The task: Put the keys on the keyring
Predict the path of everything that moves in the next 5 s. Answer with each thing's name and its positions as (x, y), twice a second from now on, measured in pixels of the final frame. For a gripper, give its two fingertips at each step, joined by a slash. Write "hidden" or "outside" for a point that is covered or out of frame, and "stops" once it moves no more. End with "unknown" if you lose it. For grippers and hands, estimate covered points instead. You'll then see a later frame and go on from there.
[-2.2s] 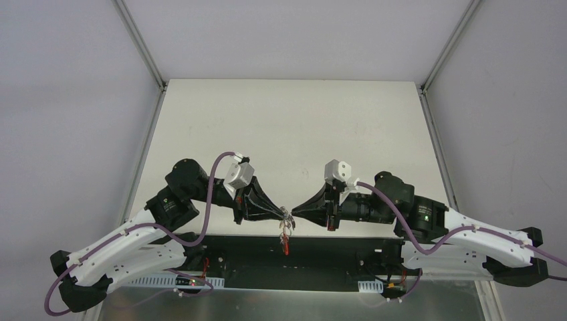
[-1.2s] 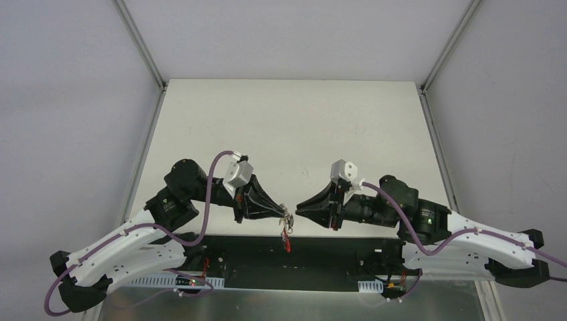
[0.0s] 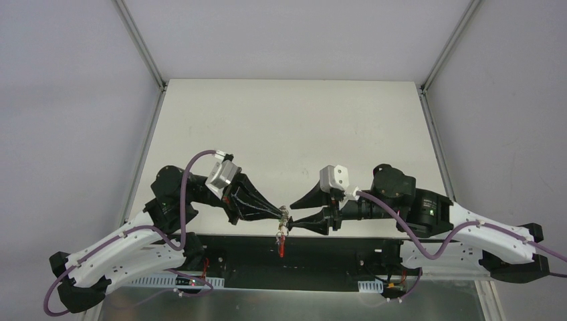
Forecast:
metal keyring holder with red handle and keys: (283, 231) (280, 231) (278, 232) (279, 232) (285, 235) (288, 248) (281, 253) (278, 252) (279, 251) (281, 250) (281, 247)
robot's left gripper: (281, 214)/(281, 214) (281, 216)/(281, 216) (279, 216)/(279, 216) (279, 216)/(279, 216) (274, 209)/(274, 214) (282, 210)/(282, 215) (288, 221)/(286, 226) (284, 229)/(281, 236) stops
robot's right gripper: (290, 223)/(290, 209) (285, 224)/(285, 213) (282, 221)/(282, 217) (282, 219)/(282, 219) (290, 226)/(290, 226) (301, 242)/(301, 242) (291, 248)/(291, 248) (285, 239)/(285, 239) (289, 239)/(289, 239) (288, 237)/(288, 237) (287, 234)/(287, 234)

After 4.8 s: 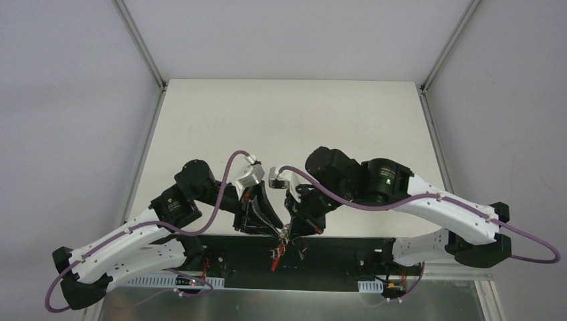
metal keyring holder with red handle and keys: (281, 247) (282, 246) (284, 244) (277, 239) (278, 230) (282, 228) (280, 229) (276, 232) (276, 234) stops
robot's left gripper: (283, 227)/(281, 233) (283, 227)/(281, 233) (283, 229)/(283, 231) (283, 228)/(283, 228) (280, 214)/(280, 214) (280, 210)/(280, 210) (279, 211)/(279, 211) (276, 216)/(276, 216) (276, 218)/(276, 218) stops
robot's right gripper: (289, 236)/(289, 236) (286, 233)/(286, 233) (286, 232)/(286, 232) (284, 233)/(284, 233) (284, 231)/(286, 220) (288, 216)/(290, 204) (286, 223)/(286, 211) (281, 221)/(282, 215) (278, 224)/(278, 217) (274, 220)/(274, 220) (276, 222)/(276, 222)

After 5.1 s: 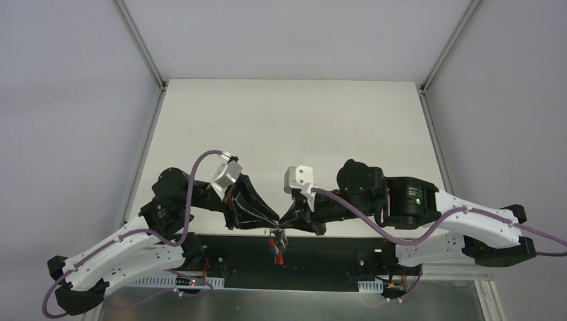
metal keyring holder with red handle and keys: (276, 239) (271, 239) (277, 239) (278, 239) (279, 238) (281, 230) (280, 230) (278, 231) (274, 228) (270, 227) (268, 227)
robot's left gripper: (280, 218)/(278, 222) (280, 218)/(280, 221) (282, 219)/(281, 220) (282, 219)/(282, 220) (282, 219)/(282, 219) (278, 215)/(278, 215) (278, 212)/(278, 212) stops
robot's right gripper: (278, 223)/(278, 223) (279, 221)/(279, 221) (281, 220)/(281, 220) (282, 219)/(282, 219) (282, 219)/(282, 219) (280, 213)/(282, 207) (281, 210)/(283, 202) (281, 216)/(282, 210) (280, 220)/(281, 213) (276, 223)/(277, 216) (275, 219)/(275, 214)

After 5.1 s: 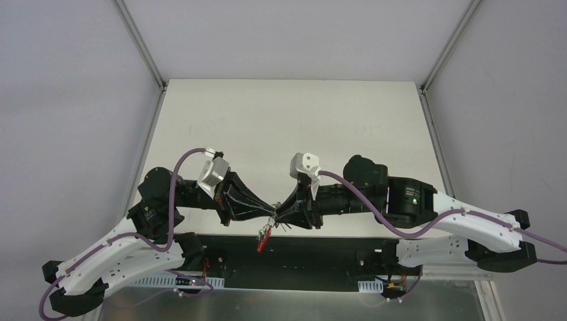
metal keyring holder with red handle and keys: (268, 227) (270, 229) (272, 234) (272, 241) (275, 241) (276, 235) (277, 233) (275, 231) (272, 228) stops
robot's left gripper: (275, 210)/(275, 210) (275, 211)/(275, 211) (278, 216)/(277, 218) (277, 221)/(276, 223) (280, 221)/(280, 221) (278, 213)/(278, 213) (280, 214)/(279, 219) (278, 217)/(278, 217) (275, 209)/(275, 209) stops
robot's right gripper: (275, 218)/(275, 213) (275, 215)/(275, 215) (276, 220)/(276, 220) (276, 225)/(276, 225) (279, 225)/(279, 225) (278, 217)/(278, 217) (279, 218)/(279, 218) (278, 217)/(278, 217) (285, 220)/(288, 208) (280, 216)/(282, 203) (283, 216)/(284, 204)

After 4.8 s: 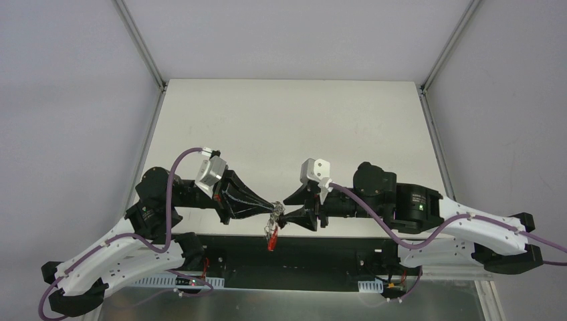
metal keyring holder with red handle and keys: (275, 225) (273, 225) (275, 228) (272, 229) (274, 229) (273, 230) (271, 227) (273, 218) (267, 188) (264, 165) (279, 180)
robot's left gripper: (274, 207)/(274, 207) (274, 207)/(274, 207) (274, 209)/(274, 209) (274, 211)/(274, 211) (274, 212)/(274, 212) (274, 212)/(274, 212) (274, 212)/(274, 212) (263, 200)/(263, 208) (258, 191)/(259, 198) (277, 194)/(279, 199) (271, 180)/(275, 183)
robot's right gripper: (281, 217)/(283, 204) (279, 220)/(280, 208) (277, 221)/(278, 211) (281, 220)/(281, 211) (281, 217)/(281, 208) (277, 219)/(277, 210) (274, 215)/(274, 215) (269, 199)/(269, 199) (272, 170)/(272, 170) (280, 152)/(280, 152) (279, 173)/(279, 173)

